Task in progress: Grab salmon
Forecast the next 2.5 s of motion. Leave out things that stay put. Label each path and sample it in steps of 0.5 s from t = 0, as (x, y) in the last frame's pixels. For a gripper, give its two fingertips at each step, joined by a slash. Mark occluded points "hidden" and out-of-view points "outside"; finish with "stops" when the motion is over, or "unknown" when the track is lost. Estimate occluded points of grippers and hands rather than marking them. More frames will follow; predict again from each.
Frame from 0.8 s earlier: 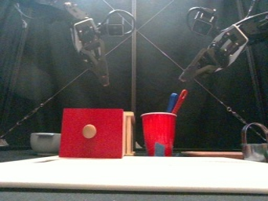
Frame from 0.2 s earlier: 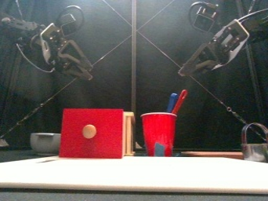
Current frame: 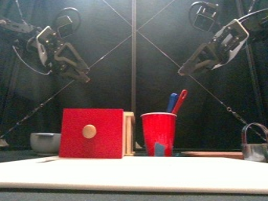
left gripper: (88, 81)/(89, 70) (90, 78)/(91, 66) (96, 82)/(99, 68) (79, 92)/(86, 83) (31, 105)/(49, 99) (3, 118)/(17, 114)
right gripper: (178, 73)/(181, 75) (178, 73)/(181, 75) (181, 77)/(184, 79) (185, 82)/(188, 85) (188, 86)/(190, 89) (189, 89)/(192, 92)

